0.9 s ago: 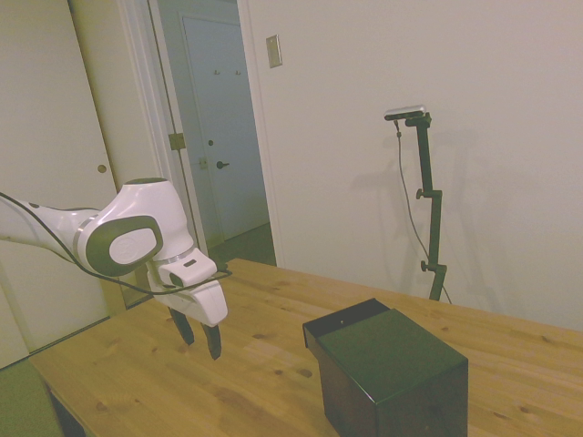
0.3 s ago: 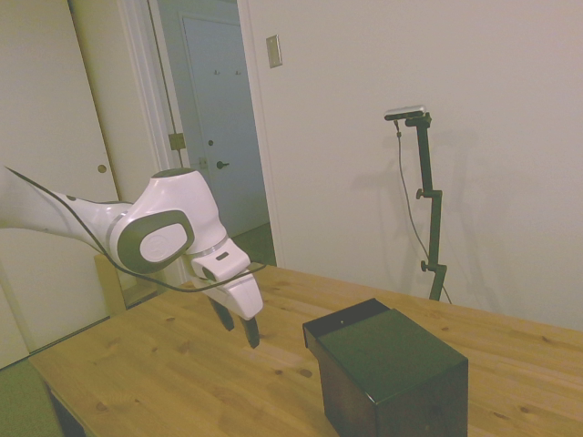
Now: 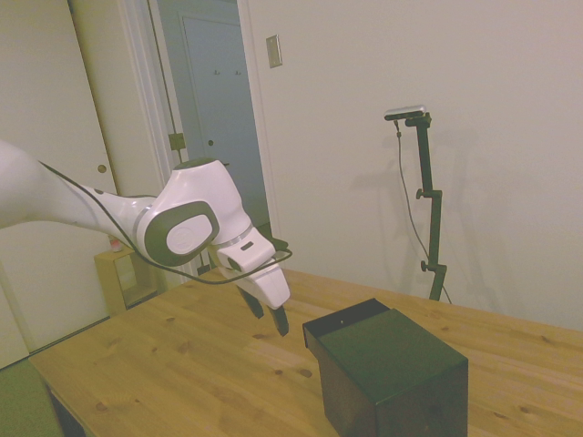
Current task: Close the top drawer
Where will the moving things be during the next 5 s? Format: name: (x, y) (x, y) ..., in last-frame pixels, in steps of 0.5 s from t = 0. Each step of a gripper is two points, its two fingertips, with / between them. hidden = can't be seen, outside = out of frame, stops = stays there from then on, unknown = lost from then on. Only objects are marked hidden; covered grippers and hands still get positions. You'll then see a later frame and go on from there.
black top drawer: (371, 351) (371, 351) (371, 351) (371, 351) (374, 353) (379, 357) (383, 361) (388, 364) stops
gripper: (287, 329)/(265, 313) (326, 312)/(303, 296) (329, 312)/(308, 296) (327, 313)/(313, 302) (328, 314)/(322, 309) (331, 319)/(331, 319) (341, 324)/(341, 324) (338, 329)/(338, 329) (334, 335)/(334, 335) (337, 334)/(337, 334) (310, 306)/(310, 306)

